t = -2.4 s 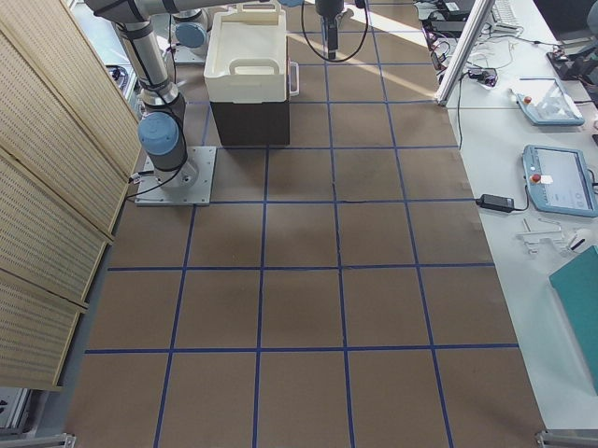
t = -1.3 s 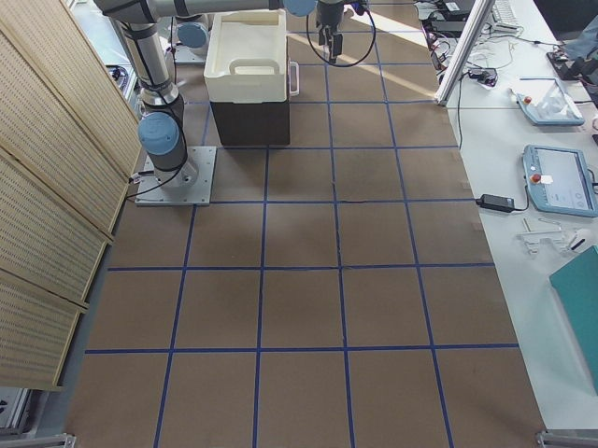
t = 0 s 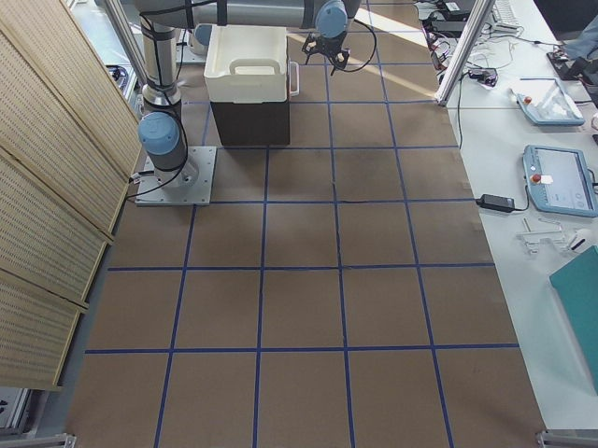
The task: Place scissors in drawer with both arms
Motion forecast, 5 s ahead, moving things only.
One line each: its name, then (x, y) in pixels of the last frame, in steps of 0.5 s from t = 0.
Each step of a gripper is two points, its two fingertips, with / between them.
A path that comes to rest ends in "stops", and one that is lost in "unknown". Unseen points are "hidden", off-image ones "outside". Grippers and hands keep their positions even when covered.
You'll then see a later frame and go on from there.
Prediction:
wooden drawer with white handle: (268, 83) (268, 83) (268, 83) (268, 83) (268, 83) (268, 83) (276, 83) (284, 83) (293, 83) (304, 83) (310, 83)
robot's left gripper: outside outside outside (346, 5)/(328, 5) (347, 15)/(330, 14) (345, 19)/(329, 18) (345, 19)/(329, 18) (343, 19)/(332, 19) (341, 19)/(335, 18) (342, 16)/(336, 16) (347, 8)/(341, 8)
robot's right gripper: (307, 65)/(330, 75) (300, 71)/(322, 77) (298, 76)/(319, 82) (294, 78)/(314, 86) (293, 80)/(312, 88) (294, 84)/(312, 91) (298, 85)/(314, 91) (308, 81)/(325, 85) (321, 83)/(339, 85) (333, 84)/(351, 84) (338, 84)/(356, 83)

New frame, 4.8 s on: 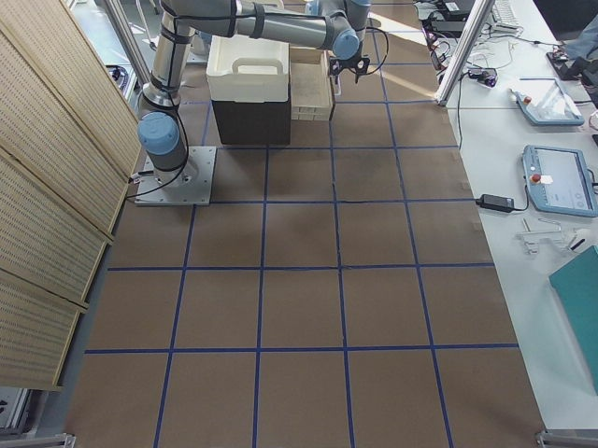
scissors with orange-grey handles: hidden hidden hidden hidden hidden (334, 22) (322, 38) (313, 48) (307, 56) (305, 61) (305, 67)
robot's left gripper: (344, 12)/(338, 12) (351, 4)/(345, 4) (353, 2)/(347, 2) (352, 3)/(345, 3) (348, 11)/(340, 11) (339, 28)/(331, 28) (326, 47)/(318, 47) (315, 56)/(306, 56) (311, 62)/(303, 61) (309, 66)/(301, 65) (309, 68)/(301, 67)
robot's right gripper: (337, 84)/(355, 83) (340, 83)/(358, 82) (341, 79)/(365, 77) (342, 63)/(367, 63) (327, 49)/(348, 57) (315, 39)/(327, 53) (305, 38)/(312, 53) (309, 38)/(314, 55) stops

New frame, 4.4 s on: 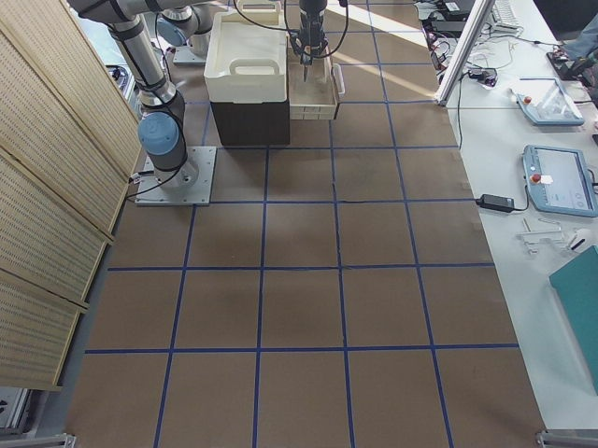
scissors with orange-grey handles: (306, 60) (305, 65) (305, 70) stops
robot's left gripper: (310, 64)/(302, 64) (309, 68)/(301, 67) (311, 67)/(300, 66) (318, 60)/(298, 60) (323, 38)/(305, 43) (329, 6)/(315, 16) outside outside outside stops

